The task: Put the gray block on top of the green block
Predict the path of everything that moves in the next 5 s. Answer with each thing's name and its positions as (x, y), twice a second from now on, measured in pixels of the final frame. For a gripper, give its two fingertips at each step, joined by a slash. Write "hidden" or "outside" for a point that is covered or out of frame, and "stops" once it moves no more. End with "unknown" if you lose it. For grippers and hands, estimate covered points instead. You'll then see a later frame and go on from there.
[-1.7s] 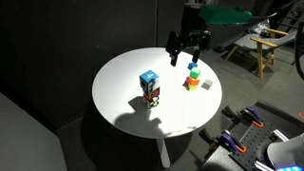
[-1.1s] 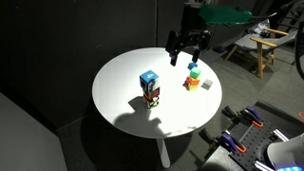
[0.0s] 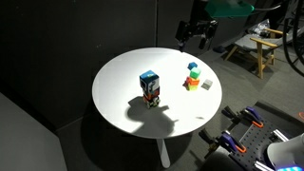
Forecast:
gripper: (202, 48)/(184, 51) (203, 42)/(186, 43) (210, 42)/(193, 42) (218, 49)/(201, 47) (220, 53)/(204, 50) (220, 53)/(204, 51) (226, 53)/(210, 52) (230, 55)/(215, 55) (225, 60)/(212, 62) (225, 64)/(214, 67) (226, 65)/(215, 68)

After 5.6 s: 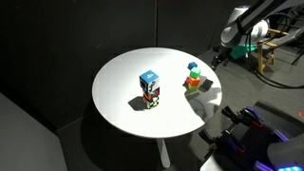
gray block: (207, 85) (207, 85) (207, 85) (207, 85) (207, 85) (207, 85) (207, 85) (208, 83) (209, 78) (209, 73) (208, 69)
gripper: (224, 66)/(214, 70) (223, 70)/(214, 74) (220, 72)/(212, 78) (216, 75)/(209, 81) (214, 78)/(207, 84) (214, 79)/(207, 85) (211, 80)/(205, 85) (210, 81)/(206, 84) (212, 76)/(207, 78) (212, 71)/(206, 73) (212, 67)/(206, 69)

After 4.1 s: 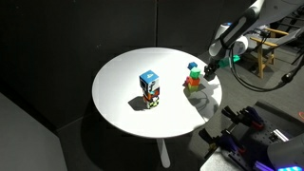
gray block: (209, 76) (209, 72) (208, 68) (206, 67) (204, 66) (202, 65) (202, 65) (202, 65) (201, 65) stops
gripper: (212, 74)/(207, 76) (211, 70)/(206, 72) (212, 66)/(206, 68) (209, 64)/(203, 66) (205, 63)/(199, 65) (206, 62)/(200, 64) (209, 61)/(203, 62) (208, 61)/(201, 63) (205, 62)/(199, 64) (204, 63)/(198, 65) (203, 64)/(197, 66)

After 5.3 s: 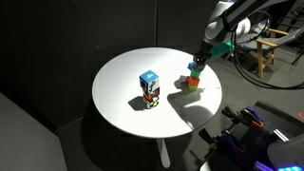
gripper: (202, 64)/(196, 66) (201, 65)/(196, 67) (201, 65)/(195, 67) (203, 64)/(194, 66) (204, 63)/(193, 66) (203, 63)/(193, 66) (203, 63)/(193, 66) (203, 62)/(192, 65) (203, 60)/(193, 63) (206, 60)/(195, 63) (214, 60)/(203, 64)

